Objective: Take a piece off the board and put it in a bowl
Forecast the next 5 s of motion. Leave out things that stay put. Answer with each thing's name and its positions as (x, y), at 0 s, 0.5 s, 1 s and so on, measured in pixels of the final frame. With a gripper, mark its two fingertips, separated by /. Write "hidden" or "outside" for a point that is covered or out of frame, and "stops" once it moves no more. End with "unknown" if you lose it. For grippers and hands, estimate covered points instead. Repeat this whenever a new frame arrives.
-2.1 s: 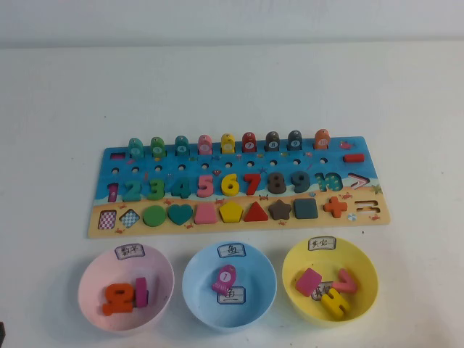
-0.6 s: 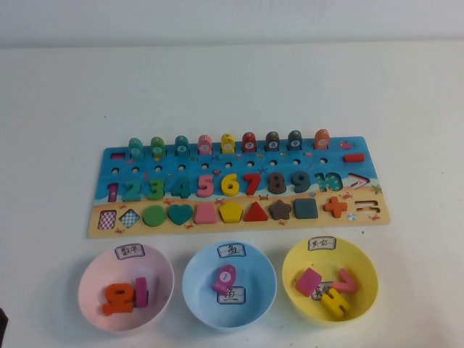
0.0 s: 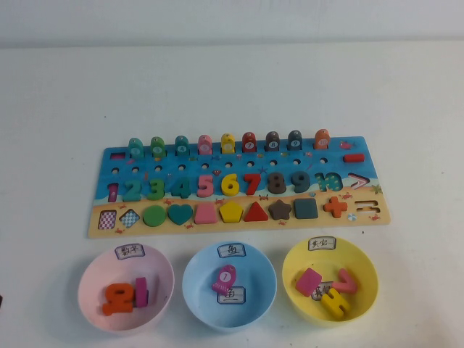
robot's left gripper: outside (15, 258)/(15, 258) (63, 199)/(63, 199) (136, 193)/(136, 193) (141, 186)/(155, 188) (115, 189)/(134, 191) (111, 179)/(136, 181) (117, 189)/(141, 190) (119, 188)/(143, 189) (120, 194)/(143, 196) (125, 193)/(139, 194)

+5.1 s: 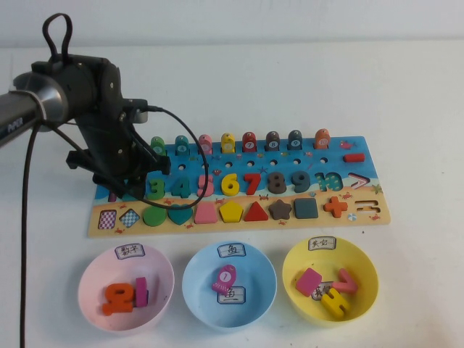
teal number 2 piece: (130, 191) (130, 191) (128, 187) hidden hidden hidden hidden hidden hidden (147, 310) (147, 310)
robot's left gripper: (125, 193)/(139, 194) (125, 193)/(138, 194) (125, 193)/(138, 195) (117, 174)/(131, 175) (127, 153)/(142, 156) (114, 202)/(131, 206) (102, 274)/(118, 278) (119, 291)/(135, 293) (127, 290)/(143, 293) (126, 288)/(152, 293) (129, 250)/(149, 255)

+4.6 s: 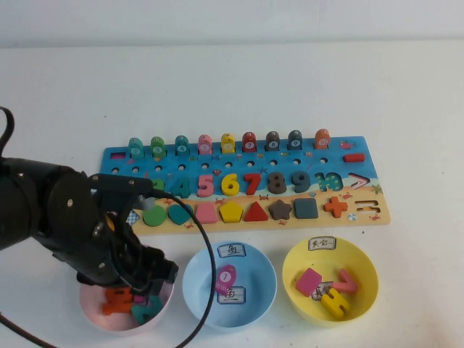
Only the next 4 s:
robot's left gripper: (127, 281)/(155, 286) (130, 241)/(143, 245) (139, 221)/(139, 221) (89, 200)/(89, 201) (38, 269)/(38, 269) (46, 277)/(46, 277) (49, 286)/(49, 286) outside outside

